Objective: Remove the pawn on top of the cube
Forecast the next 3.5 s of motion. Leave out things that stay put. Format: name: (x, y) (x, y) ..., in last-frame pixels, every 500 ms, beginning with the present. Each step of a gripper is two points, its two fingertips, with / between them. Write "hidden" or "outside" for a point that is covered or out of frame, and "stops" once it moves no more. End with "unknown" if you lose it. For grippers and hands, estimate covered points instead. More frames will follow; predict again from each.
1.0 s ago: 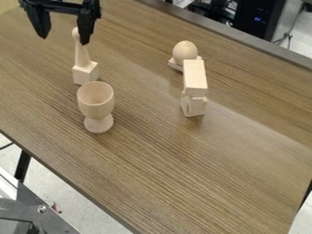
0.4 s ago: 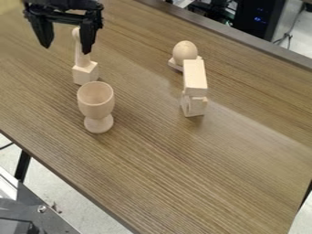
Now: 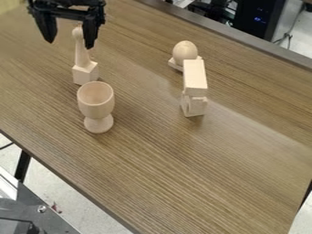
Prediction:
wooden pawn: (81, 49) (81, 49) (81, 49) (84, 47) (98, 40) (112, 32) (120, 29) (121, 33)
black robot gripper: (51, 43)/(89, 49) (55, 44)/(91, 50) (63, 47)/(94, 52) (73, 46)/(90, 49) (87, 38)/(103, 42) (102, 30)/(116, 34) (110, 28)/(126, 33) (107, 35)/(130, 42)

